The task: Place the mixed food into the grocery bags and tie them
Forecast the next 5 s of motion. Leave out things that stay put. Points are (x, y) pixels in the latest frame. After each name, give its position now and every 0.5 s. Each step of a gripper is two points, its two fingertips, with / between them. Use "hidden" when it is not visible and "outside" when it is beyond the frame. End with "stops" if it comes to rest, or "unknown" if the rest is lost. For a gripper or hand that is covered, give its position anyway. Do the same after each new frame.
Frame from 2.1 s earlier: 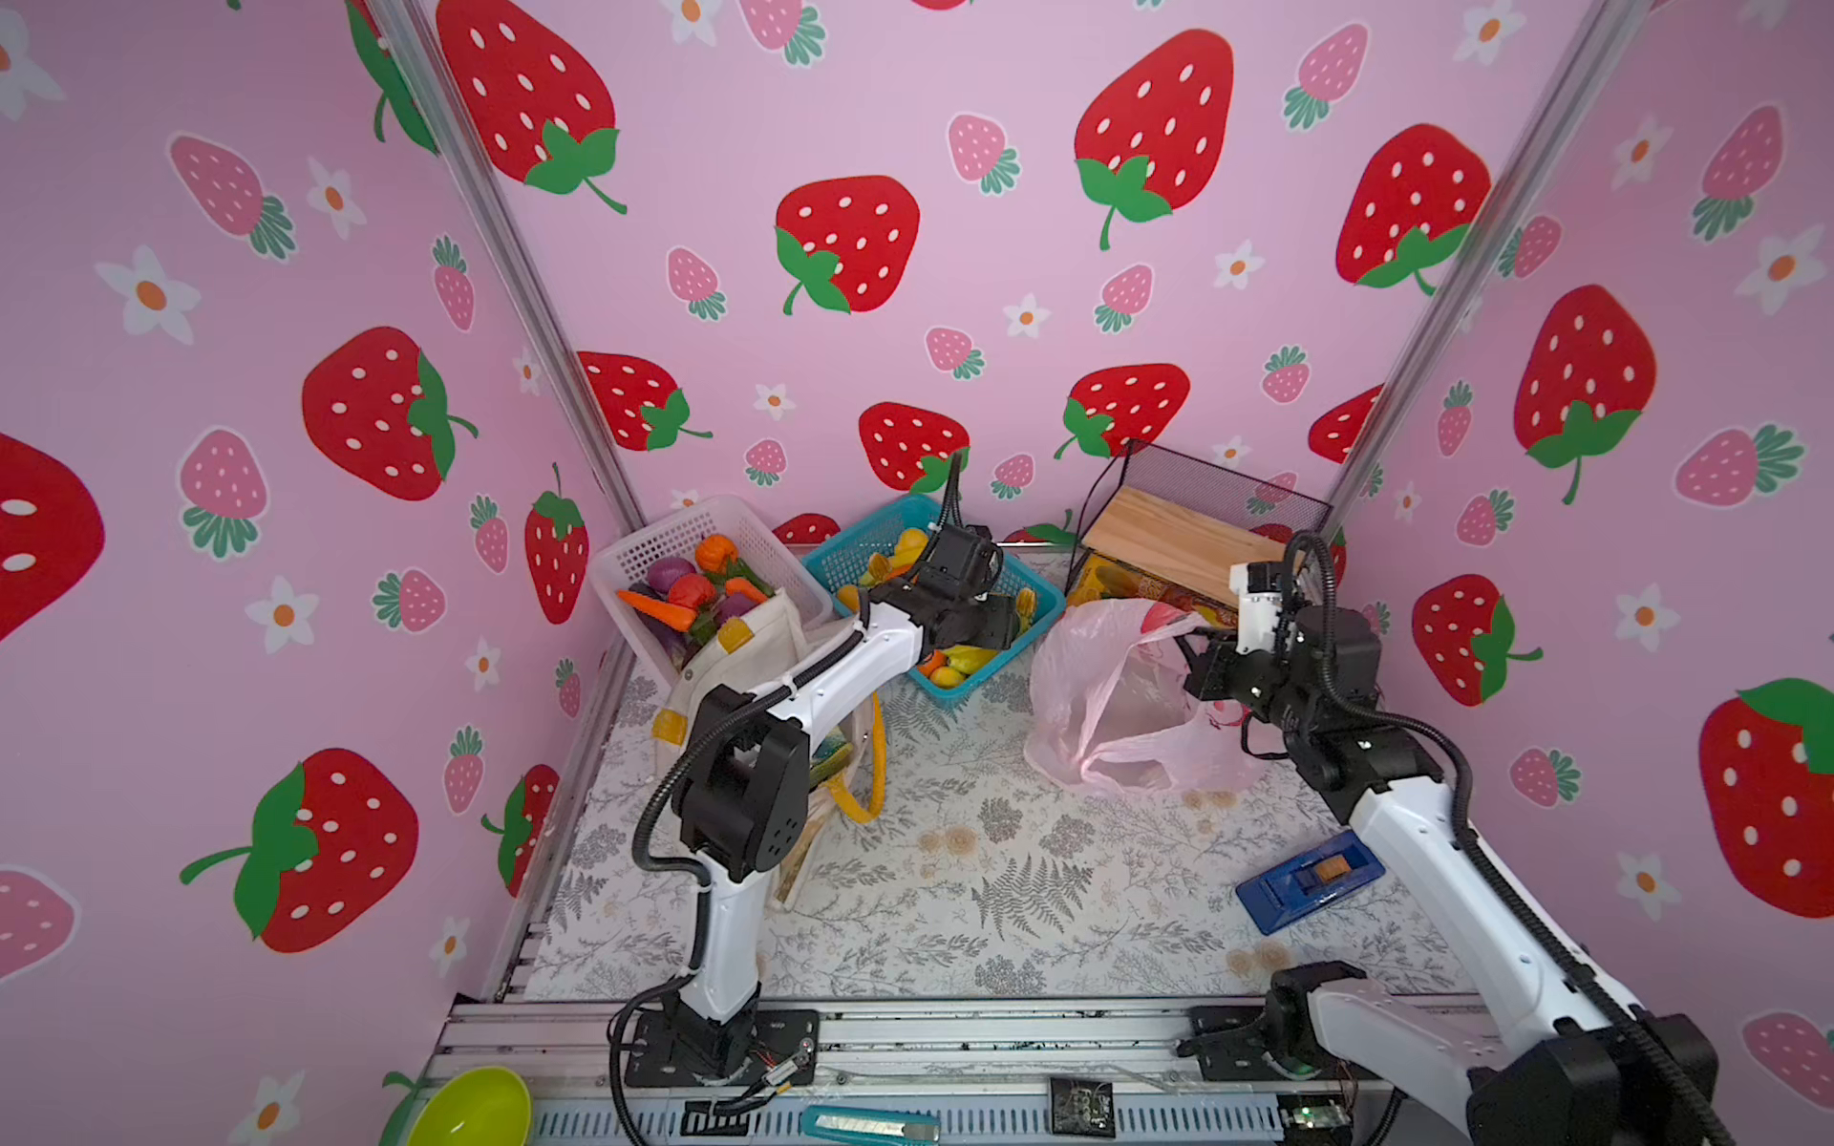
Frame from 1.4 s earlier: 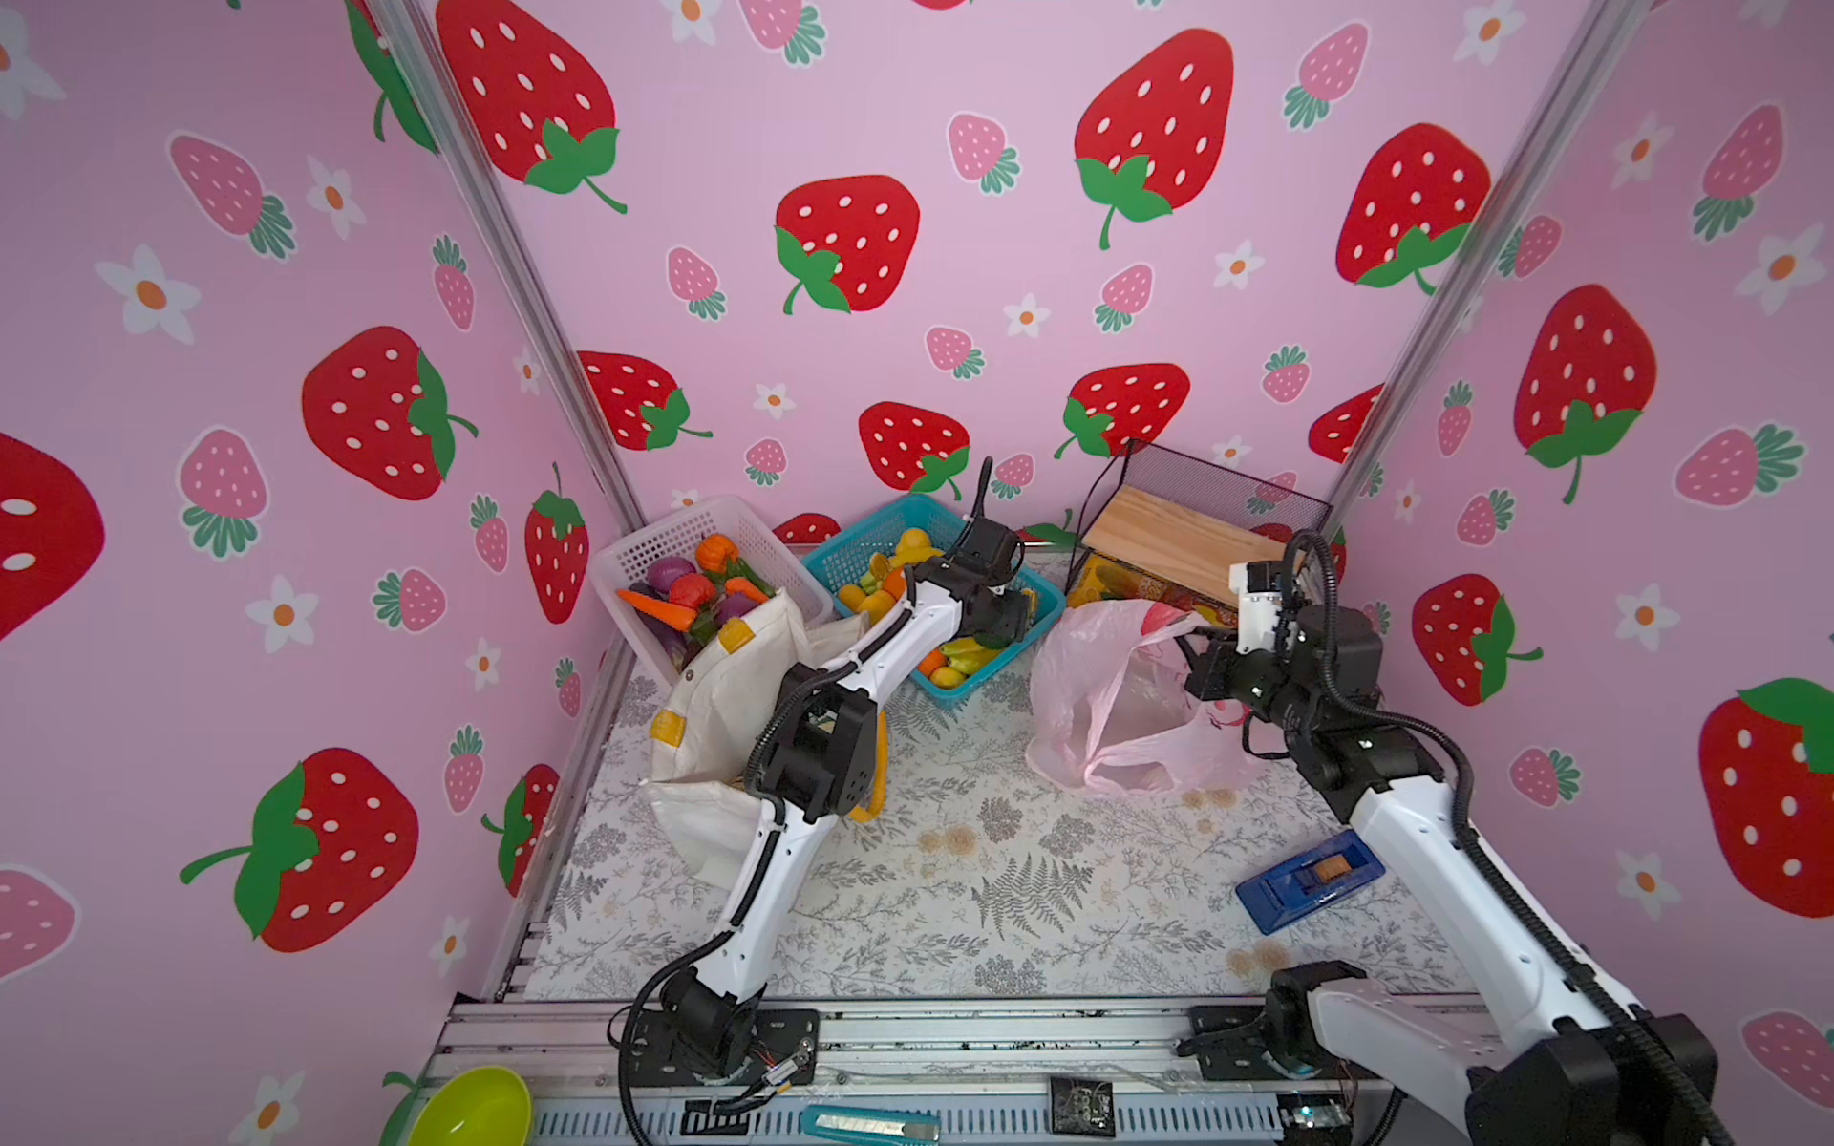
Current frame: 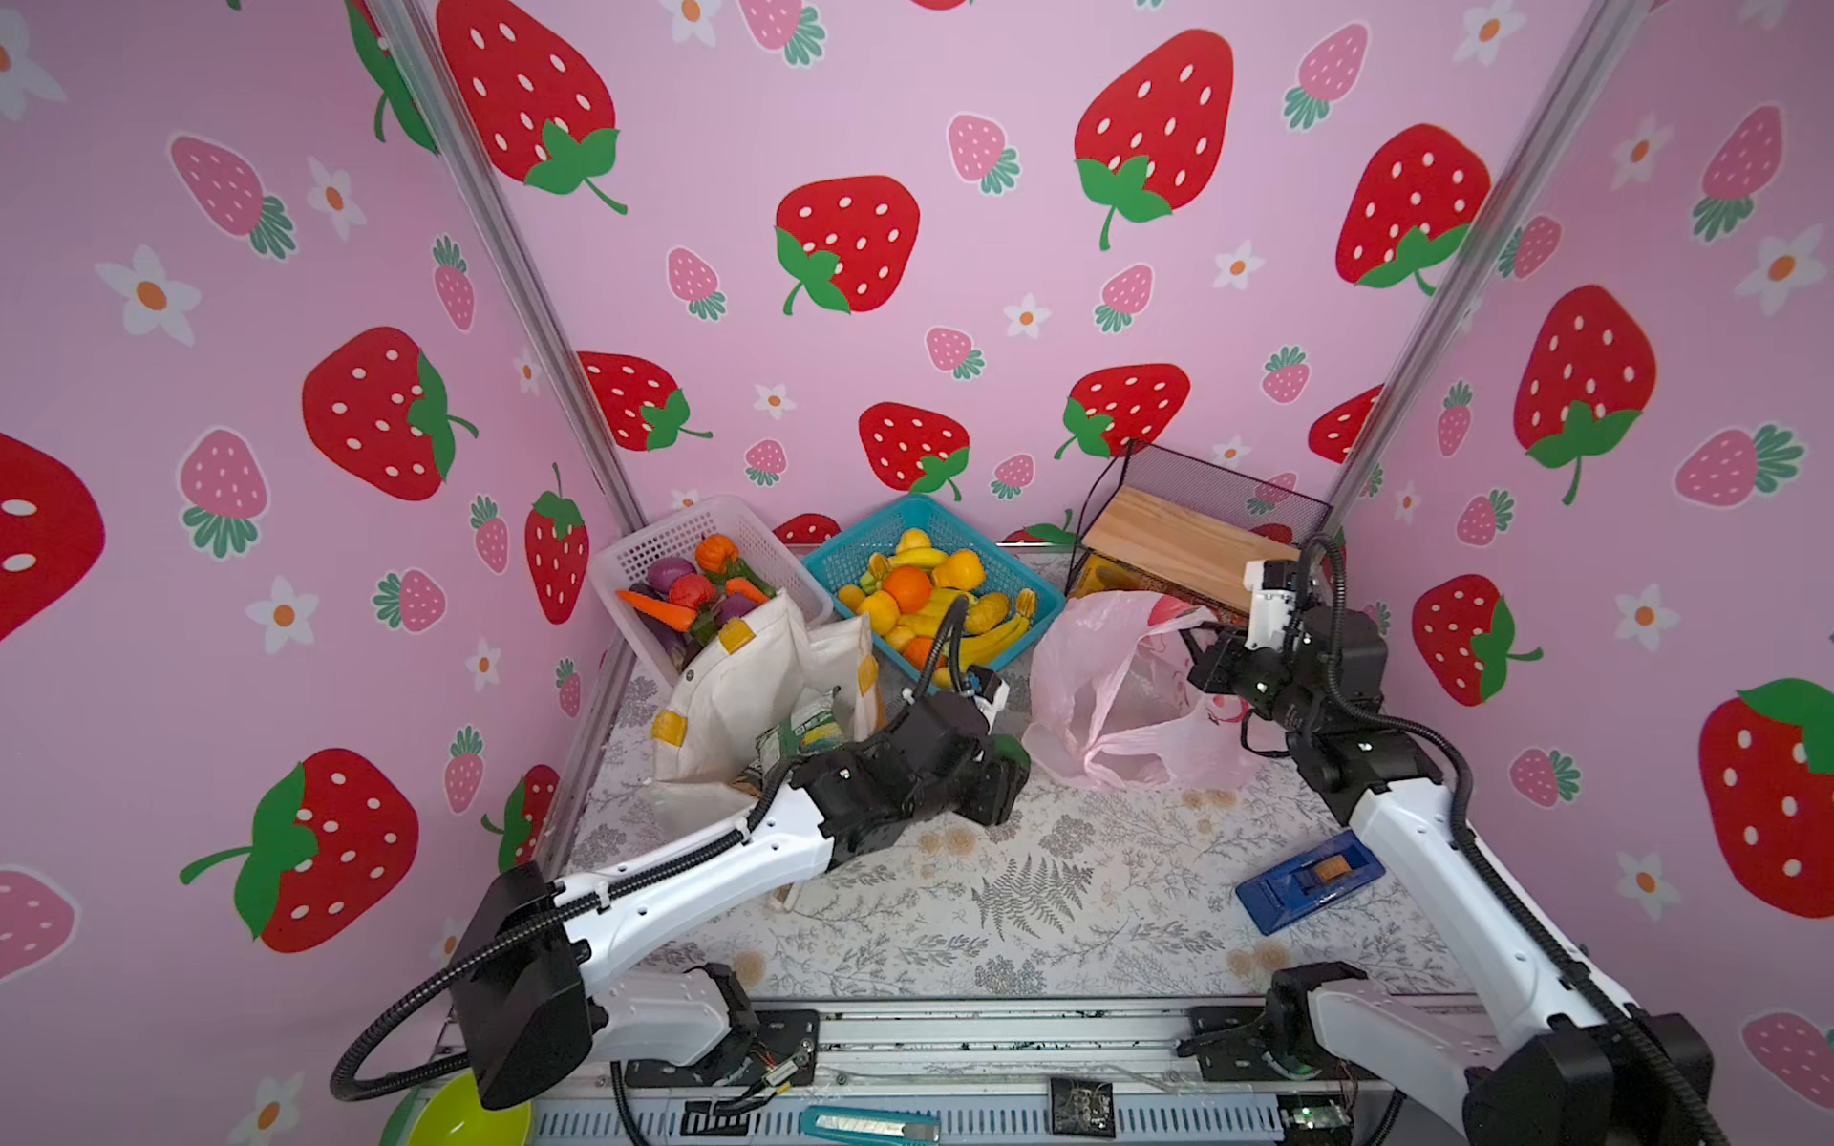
dark green avocado: (1009, 753) hidden hidden (1158, 719) stops
yellow lemon: (880, 610) (880, 610) (880, 610) (880, 610) hidden hidden hidden hidden hidden hidden (1118, 734)
robot's left gripper: (981, 756)/(1024, 772) (1054, 750)/(1096, 761) (1047, 744)/(1095, 750) (1044, 722)/(1101, 737) (941, 651)/(994, 655) (890, 580)/(940, 598) (863, 597)/(906, 623) (875, 594)/(903, 610) (911, 569)/(949, 581) (1012, 758)/(1047, 774) (1095, 709)/(1134, 716)
robot's right gripper: (1180, 622)/(1180, 622) (1158, 637)/(1158, 637) (1135, 653)/(1135, 653) (1163, 646)/(1163, 646) (1185, 640)/(1185, 640) (1185, 640)/(1185, 640) (1183, 640)/(1183, 640) (1182, 641)/(1182, 641) (1182, 641)/(1182, 641) (1181, 641)/(1181, 641) (1167, 650)/(1167, 650)

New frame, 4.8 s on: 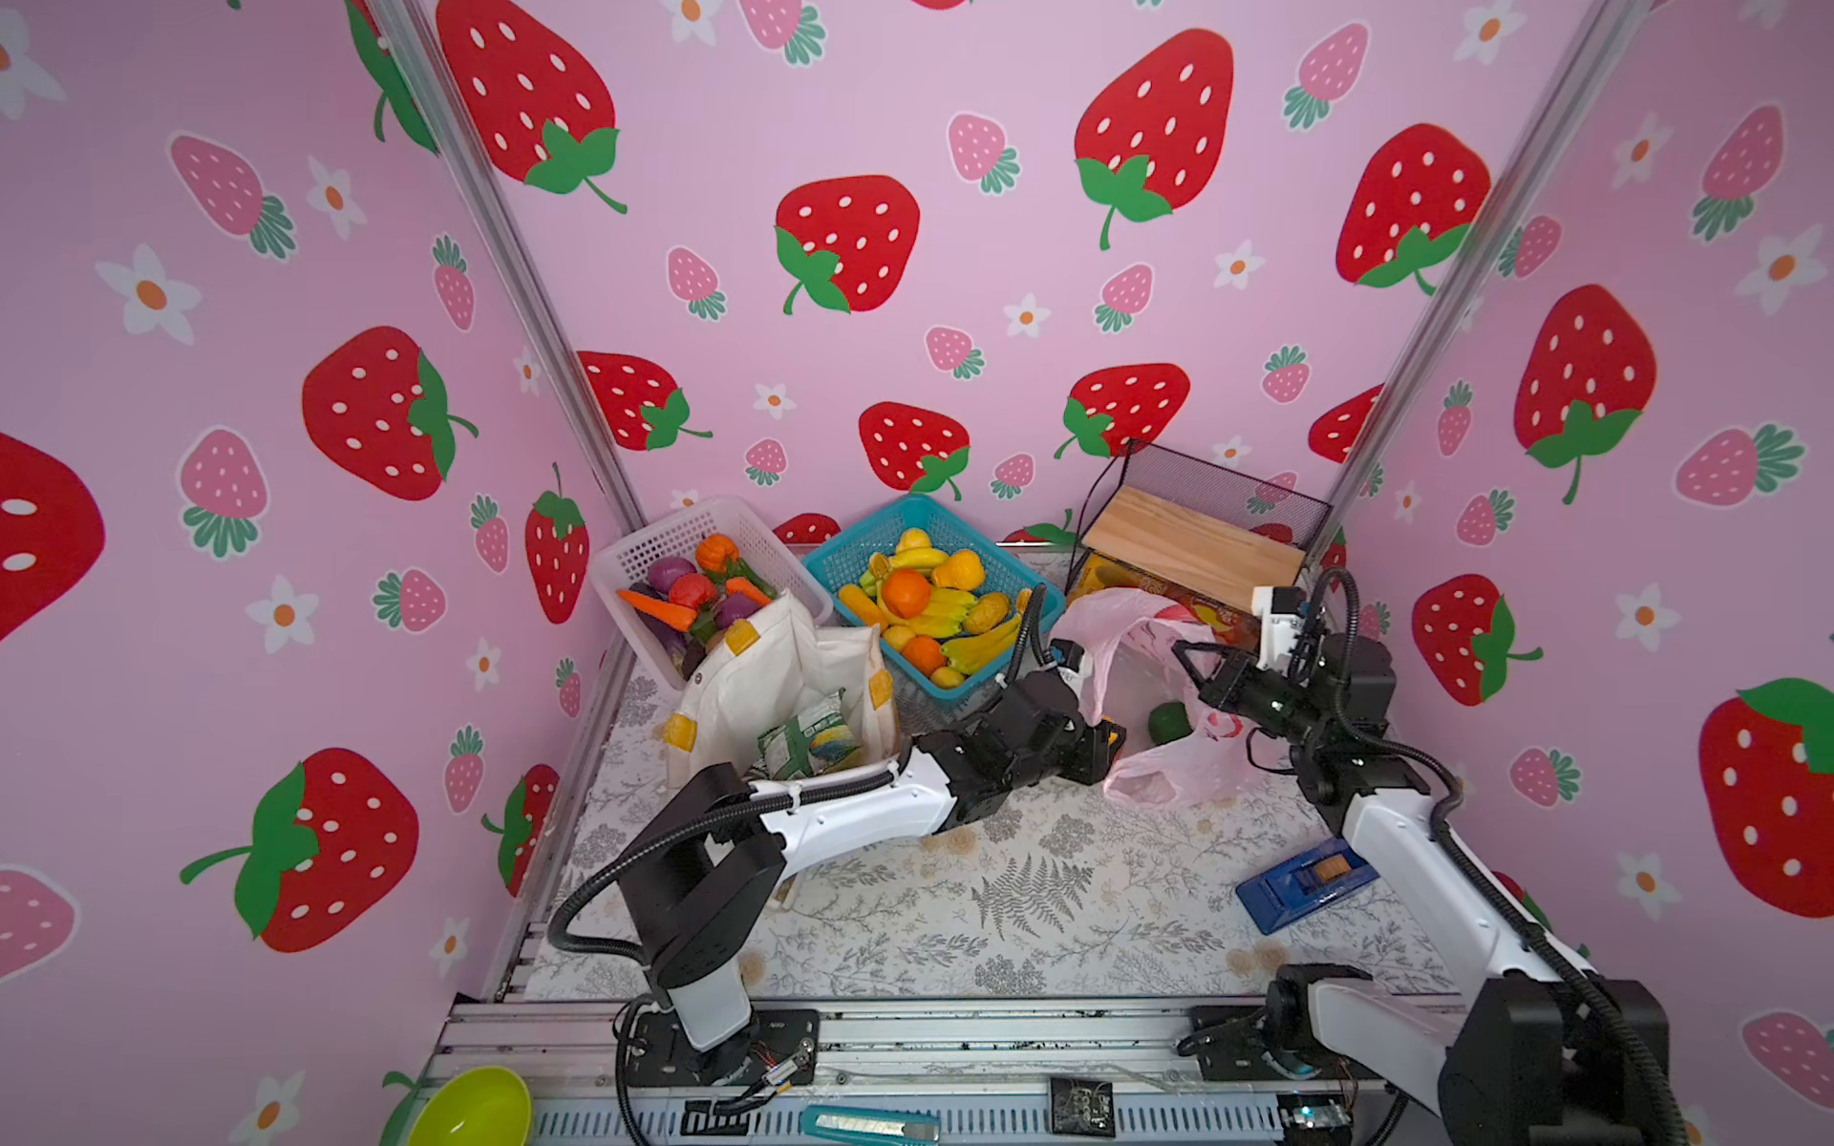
yellow lemon: (1106, 736) (1135, 731) (1143, 733) stops
orange: (906, 590) (906, 590) (906, 590) hidden hidden hidden hidden hidden (1015, 752) (1100, 739) hidden
robot's left gripper: (1088, 726)/(1123, 735) (1073, 720)/(1124, 730) (1052, 696)/(1105, 718) (912, 587)/(968, 604) (881, 577)/(924, 605) (892, 581)/(925, 603) (895, 545)/(933, 564) (929, 582)/(977, 599) (990, 766)/(1033, 789) (1074, 736)/(1117, 748) (1069, 728)/(1123, 739)

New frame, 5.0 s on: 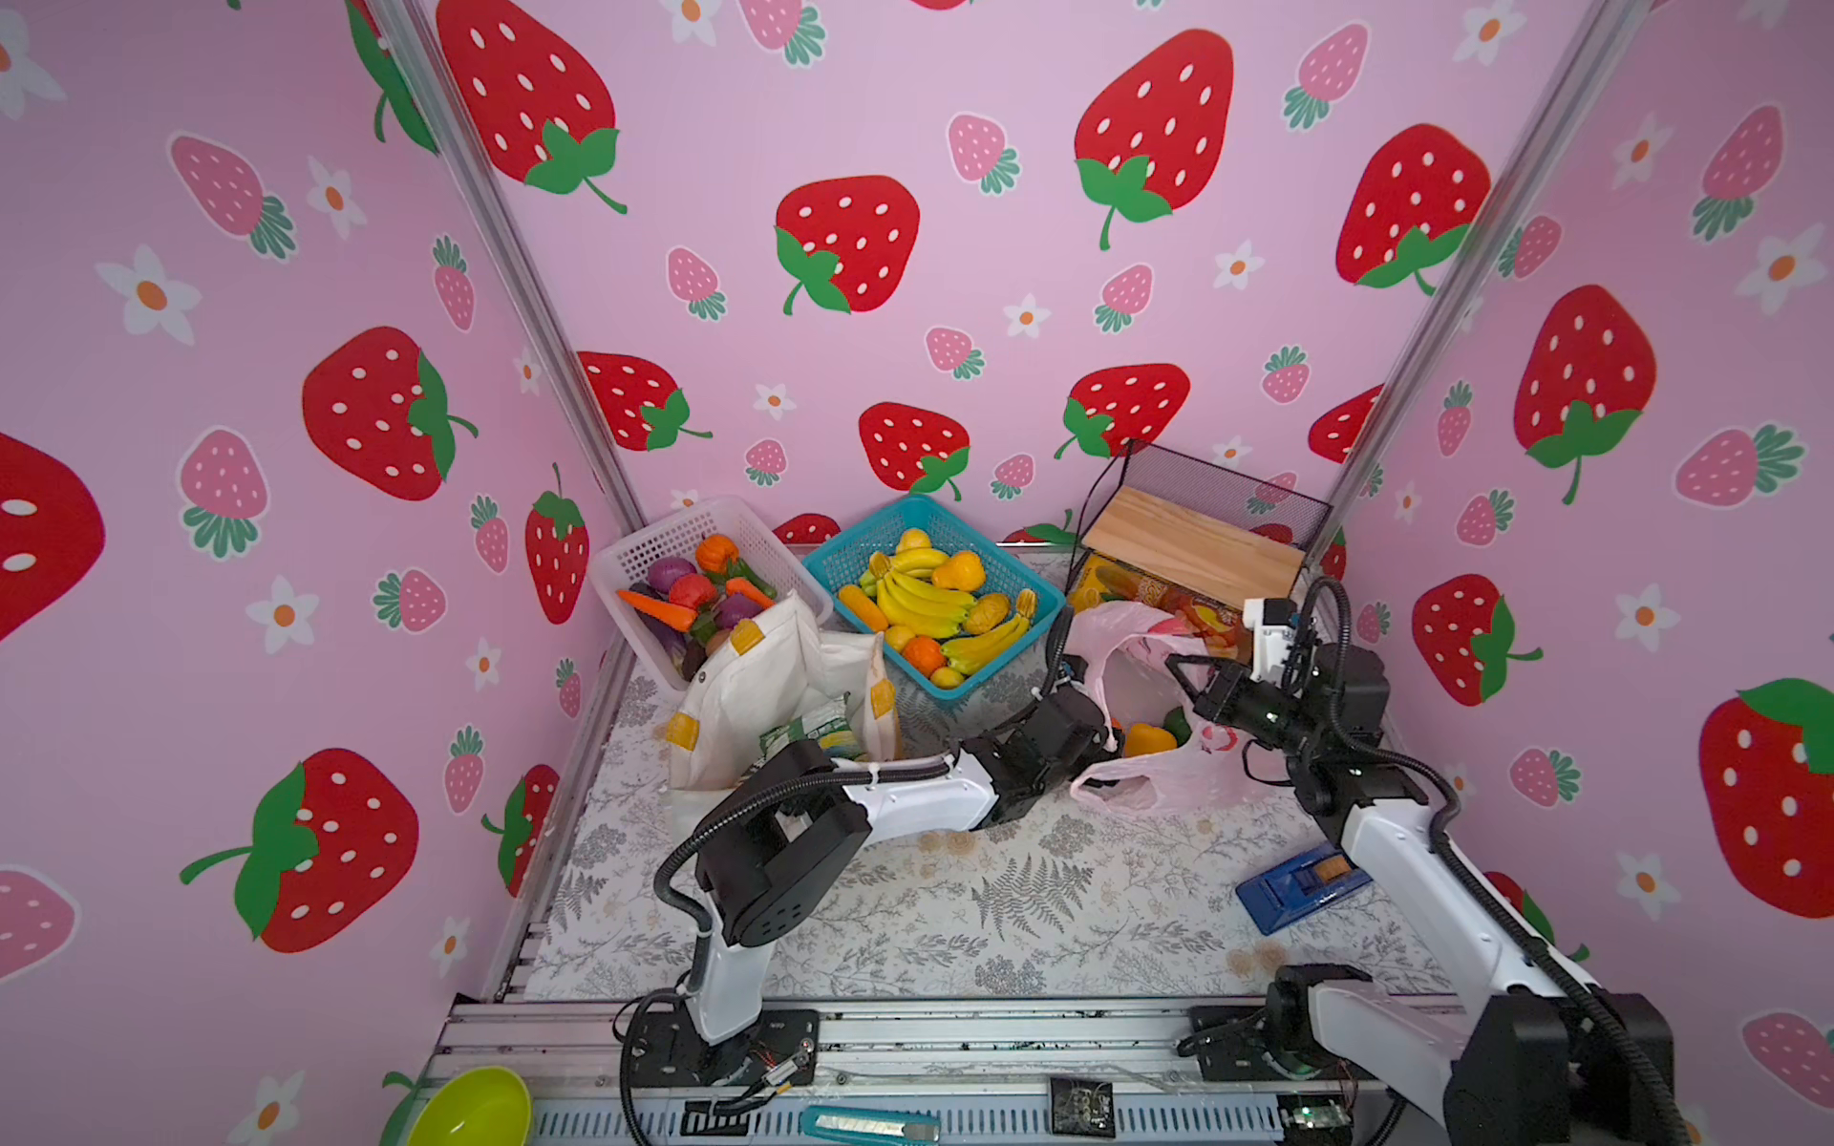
yellow pear: (960, 570) (960, 570) hidden hidden hidden hidden hidden hidden (1023, 785) (1075, 737) (1131, 685)
robot's left gripper: (1071, 729)/(1123, 739) (1045, 711)/(1102, 735) (949, 647)/(1001, 664) (943, 591)/(993, 602) (942, 553)/(989, 578) (939, 556)/(979, 581) (951, 556)/(980, 575) (983, 514)/(1023, 535) (995, 770)/(1035, 792) (1079, 741)/(1118, 753) (1117, 688)/(1156, 690)

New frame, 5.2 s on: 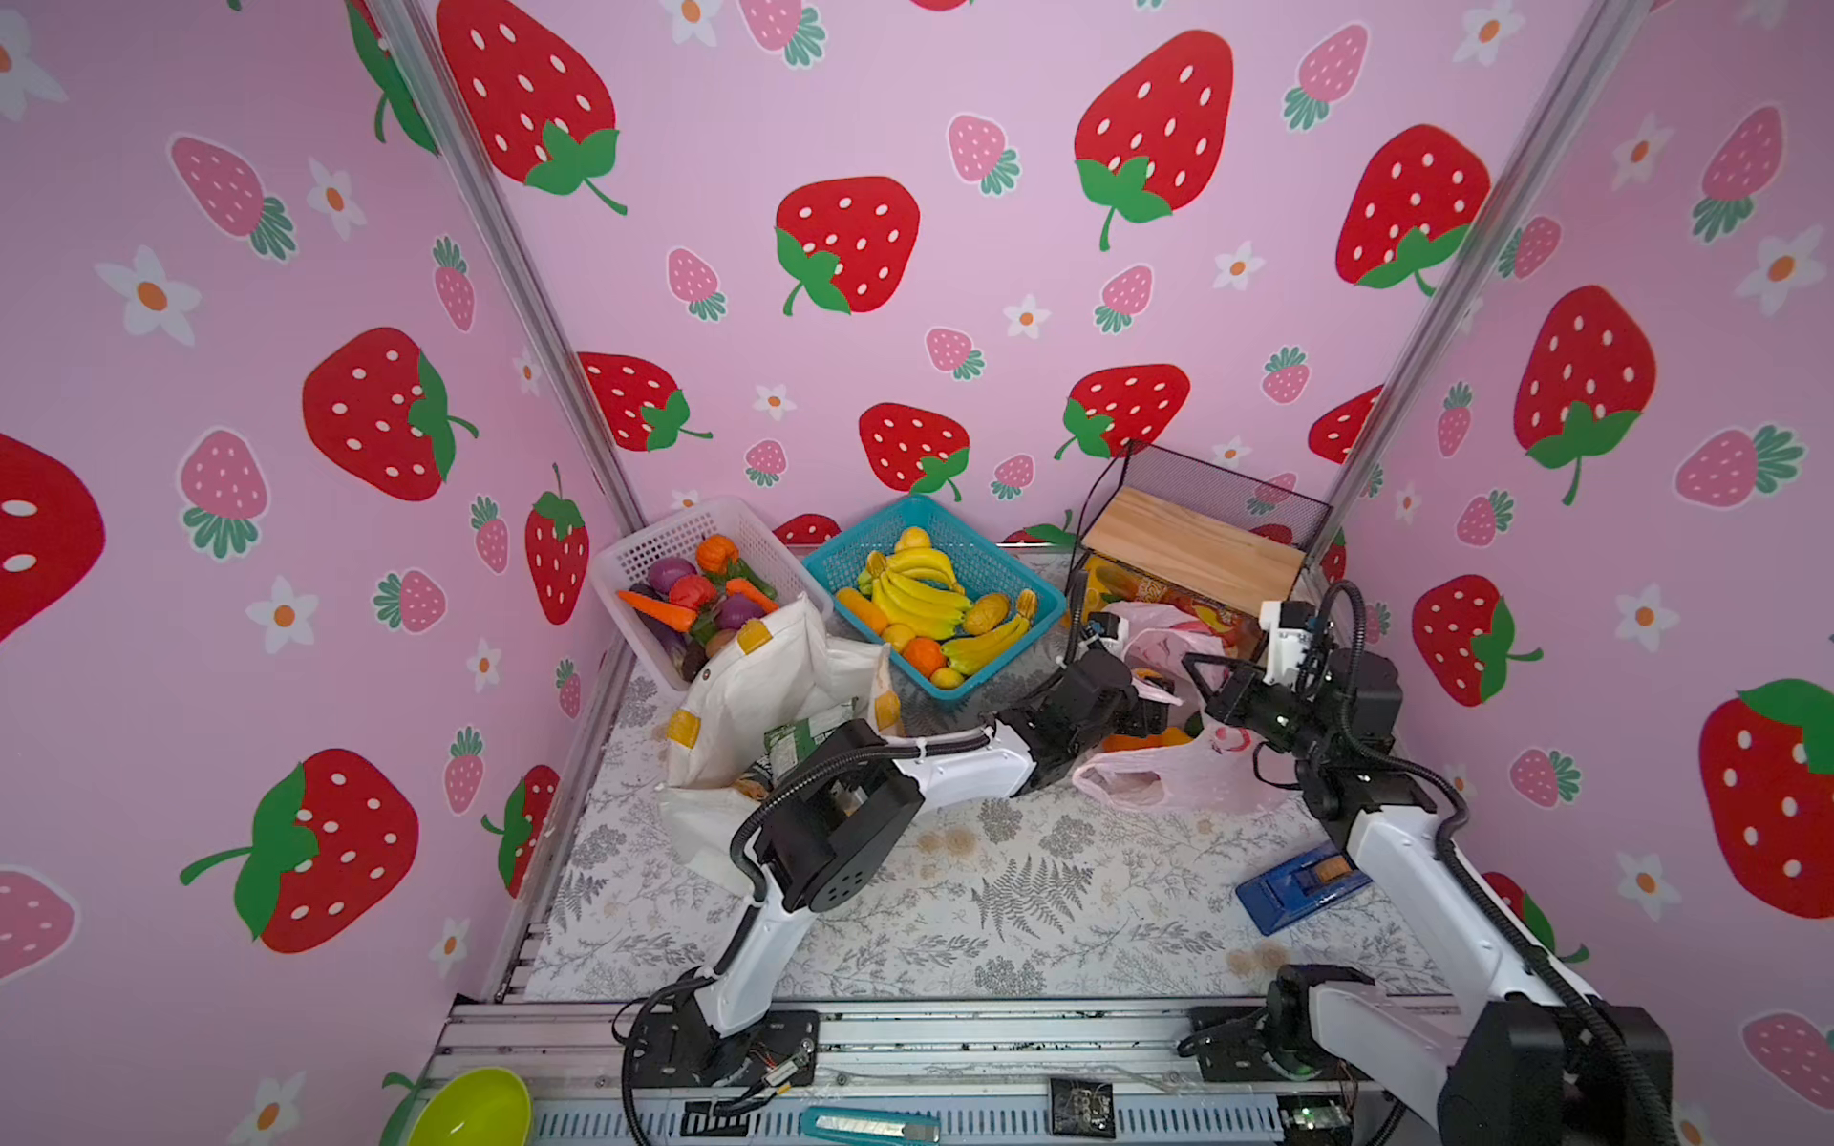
robot's left gripper: (1123, 680)/(1172, 684) (1111, 681)/(1166, 691) (1054, 701)/(1100, 737) (964, 649)/(1013, 671) (966, 616)/(1001, 628) (975, 612)/(1009, 622) (975, 599)/(1014, 610) (971, 603)/(1001, 612) (955, 606)/(989, 617) (961, 599)/(998, 611) (976, 581)/(1014, 594)

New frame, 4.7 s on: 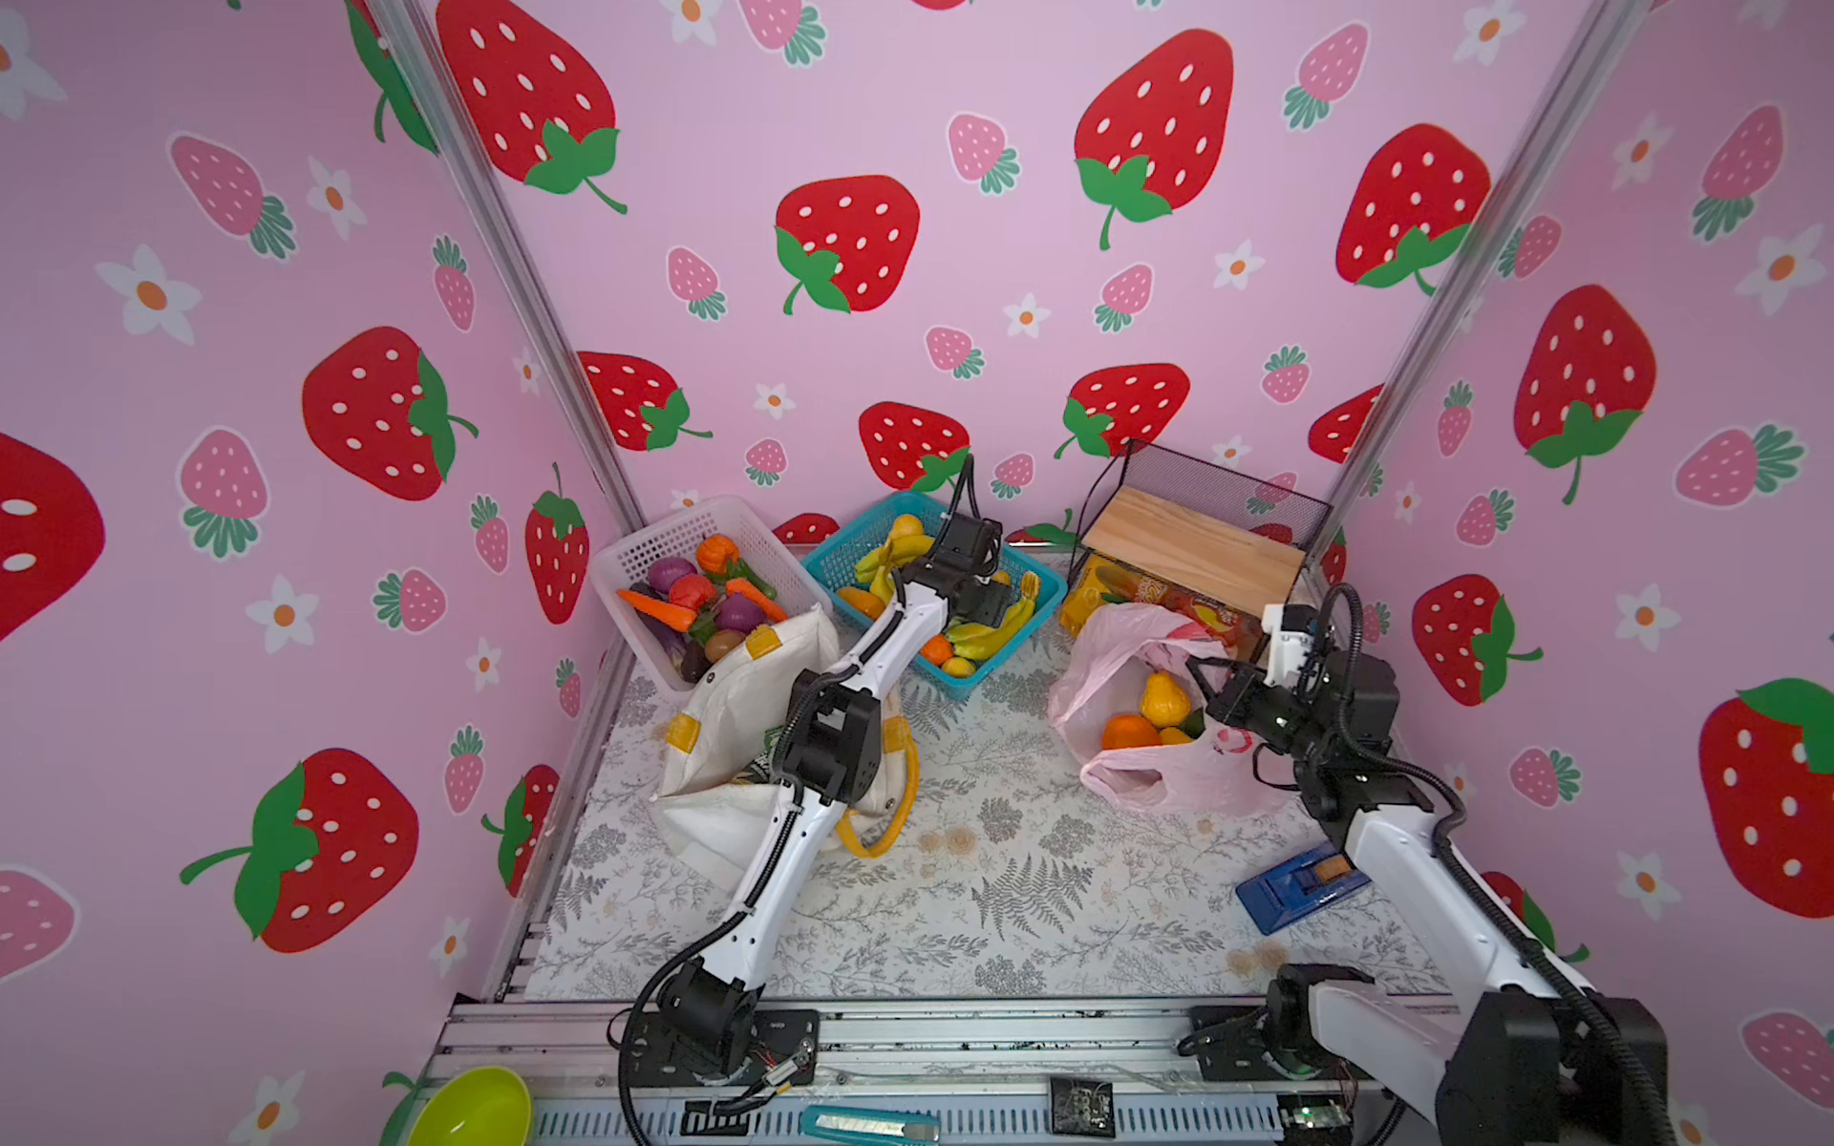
oval yellow mango: hidden hidden hidden (994, 570) (1038, 690) (1111, 688) (1151, 694) (1161, 690) hidden hidden hidden
robot's left gripper: (967, 592)/(1004, 605) (980, 575)/(1014, 587) (985, 577)/(1011, 585) (984, 538)/(1014, 548) (1027, 742)/(1057, 760) (1097, 690)/(1129, 706) (1121, 685)/(1162, 702) (1091, 682)/(1145, 706) (1070, 678)/(1125, 699) (1045, 741)/(1094, 755) (1071, 745)/(1079, 746)

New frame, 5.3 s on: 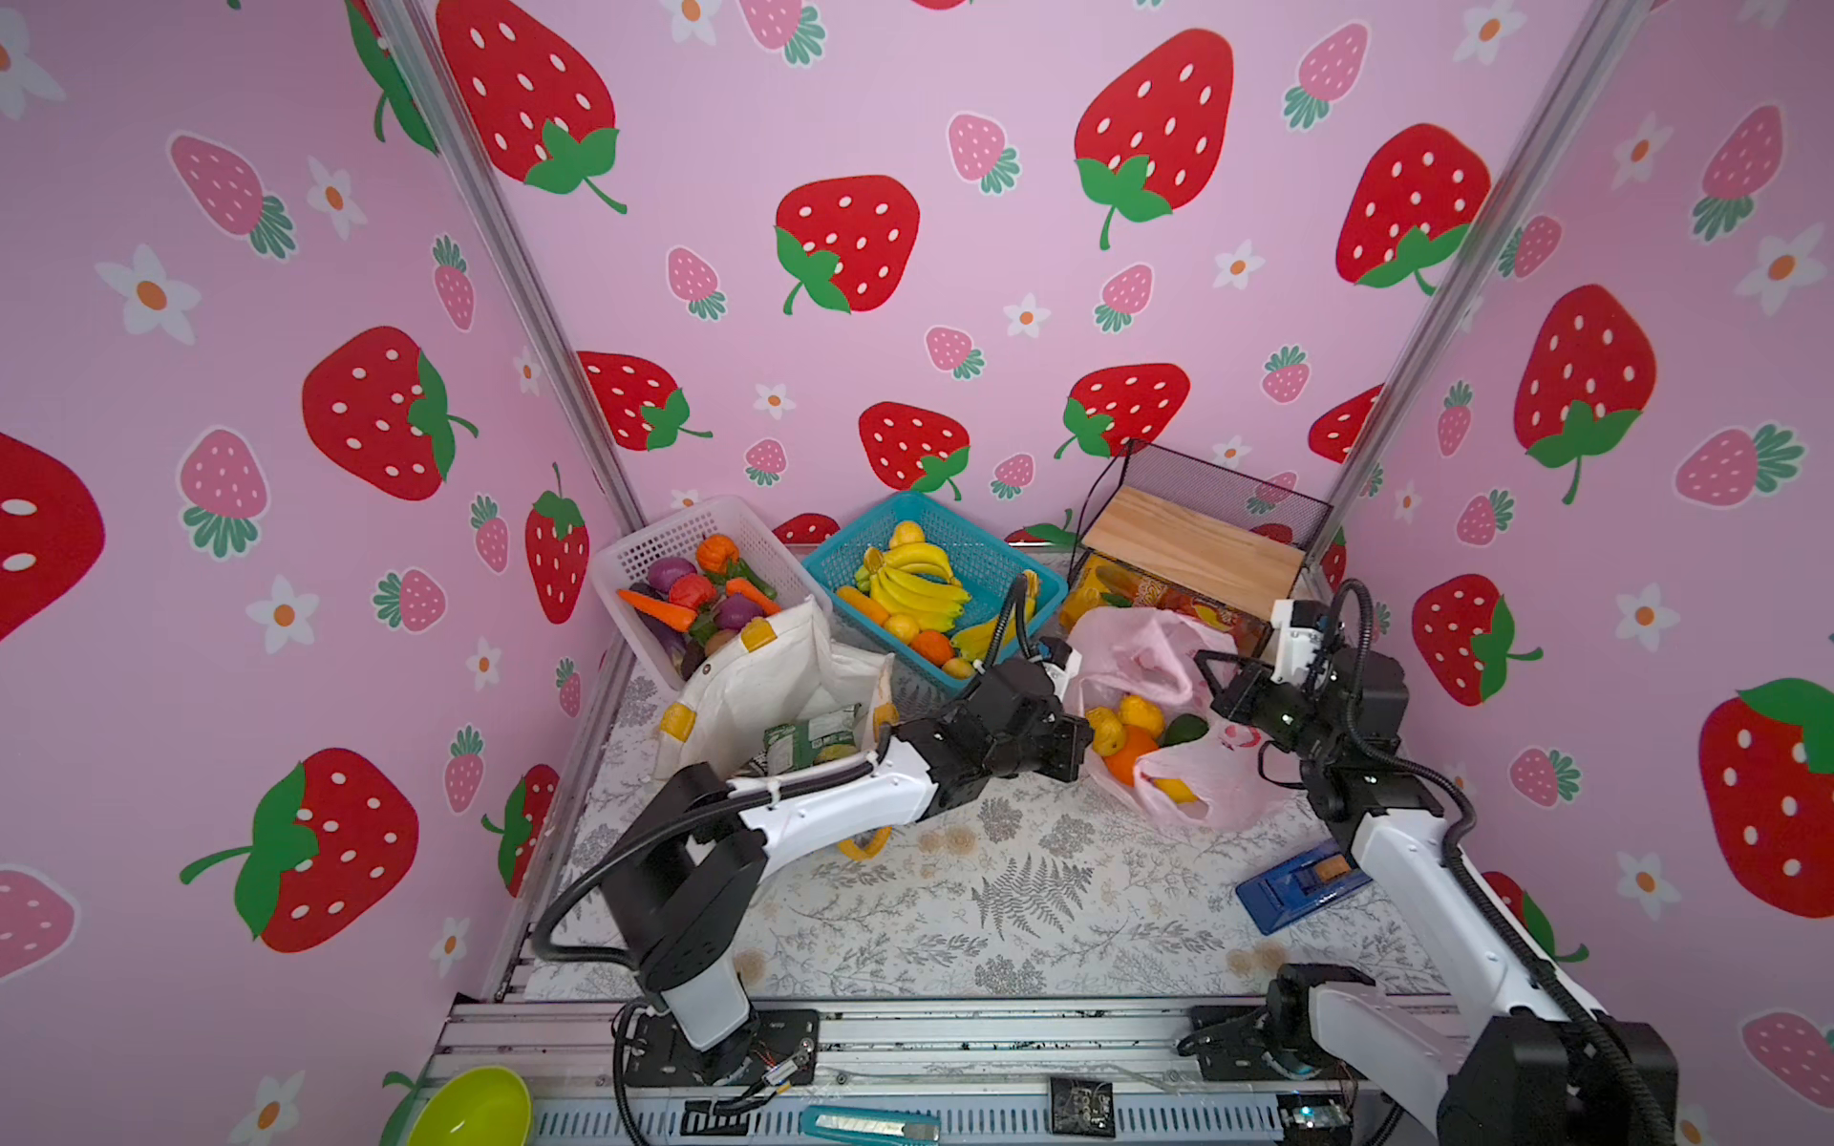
pink plastic bag: (1169, 716) (1094, 722) (1055, 717) stops
dark green avocado: (1183, 731) (1105, 749) (1071, 756) (1077, 753) (1077, 753) (1075, 747) (1075, 745) hidden hidden hidden hidden
yellow lemon: (1169, 785) (1115, 792) (1080, 789) (1077, 782) (1075, 782) hidden hidden hidden hidden hidden hidden
orange: (1129, 756) (1080, 786) (1045, 790) (1037, 782) (1030, 782) (1026, 771) (1026, 768) hidden hidden hidden hidden
yellow pear: (1141, 716) (1070, 742) (1030, 746) (1029, 739) (1029, 739) (1029, 735) (1029, 733) hidden hidden hidden hidden
oval yellow mango: (1103, 731) hidden hidden hidden (983, 756) (981, 752) (980, 751) hidden hidden hidden hidden
robot's left gripper: (1093, 736)/(1094, 736) (1080, 793)/(1080, 793) (1030, 794)/(1030, 794) (1019, 784)/(1019, 784) (998, 781)/(1028, 785) (936, 622)/(1002, 684) (960, 595)/(994, 666) (1009, 618)/(1012, 628) (981, 610)/(982, 610) stops
robot's right gripper: (1197, 652)/(1197, 652) (1110, 601)/(1110, 601) (1067, 586)/(1119, 578) (1098, 700)/(1135, 646) (1061, 700)/(1062, 700) (1099, 669)/(1099, 669) (1101, 668)/(1101, 668) (1124, 646)/(1124, 646) (1158, 602)/(1220, 594) (1038, 688)/(1089, 613) (957, 669)/(981, 600)

